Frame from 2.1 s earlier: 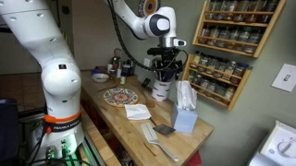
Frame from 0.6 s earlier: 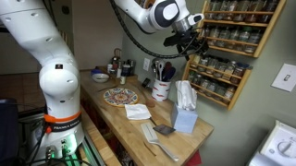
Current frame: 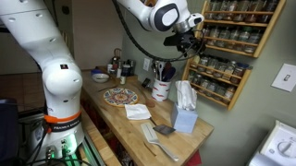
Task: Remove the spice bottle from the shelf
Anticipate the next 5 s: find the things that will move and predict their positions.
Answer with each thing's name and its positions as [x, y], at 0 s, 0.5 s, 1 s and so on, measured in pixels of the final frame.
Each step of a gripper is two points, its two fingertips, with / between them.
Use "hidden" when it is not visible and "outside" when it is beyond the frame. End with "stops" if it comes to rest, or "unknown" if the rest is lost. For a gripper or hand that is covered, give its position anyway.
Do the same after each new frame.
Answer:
gripper: [201, 57]/[187, 57] [202, 53]/[188, 52] [203, 56]/[189, 53] [207, 56]/[193, 54] [209, 57]/[195, 54] [209, 59]/[195, 56] [208, 61]/[199, 58] [209, 61]/[198, 58] [209, 62]/[200, 59] stops

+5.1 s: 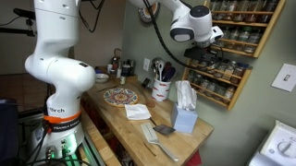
gripper: [209, 62]/[201, 60] [208, 61]/[199, 60] [206, 58]/[197, 57] [205, 56]/[196, 56] [205, 57]/[196, 56] [205, 59]/[196, 58] [205, 61]/[196, 59] [205, 62]/[196, 61] [206, 62]/[193, 60] [207, 61]/[194, 59] [208, 61]/[198, 60]

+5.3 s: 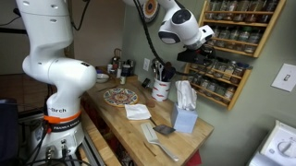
glass spice bottle: [203, 63] [203, 63] [203, 63] [202, 61] [199, 59] [196, 56] [179, 51] [162, 47] [154, 46] [152, 51] [150, 56]
gripper: [209, 60]/[197, 59] [208, 60]/[198, 59] [207, 59]/[199, 59] [206, 58]/[198, 58] [204, 54]/[196, 54] [199, 47]/[191, 48] [183, 45]/[175, 46] [164, 42]/[156, 42] [162, 45]/[154, 42] [166, 54]/[159, 52] [162, 54]/[155, 52]

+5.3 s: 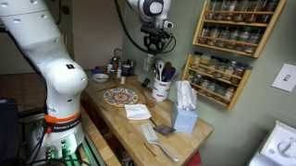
glass spice bottle: [149, 58] [144, 61] [140, 64] [138, 67] [138, 69] [136, 72] [135, 74] [133, 77] [132, 78] stops
gripper: [156, 56]/[149, 53] [150, 59]/[144, 57] [145, 62]/[139, 60] [144, 64]/[138, 63] [143, 66]/[137, 64] [139, 69]/[133, 68] [137, 73]/[132, 72] [137, 74]/[132, 73] [136, 75]/[131, 74] [135, 77]/[130, 75] [135, 78]/[130, 76]

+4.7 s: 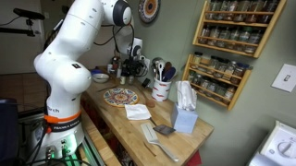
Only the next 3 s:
gripper: [135, 77]/[130, 76] [135, 77]/[130, 76] [136, 76]/[129, 74] [135, 71]/[126, 69] [127, 64]/[119, 60] [117, 54]/[109, 49] [117, 49]/[106, 45]

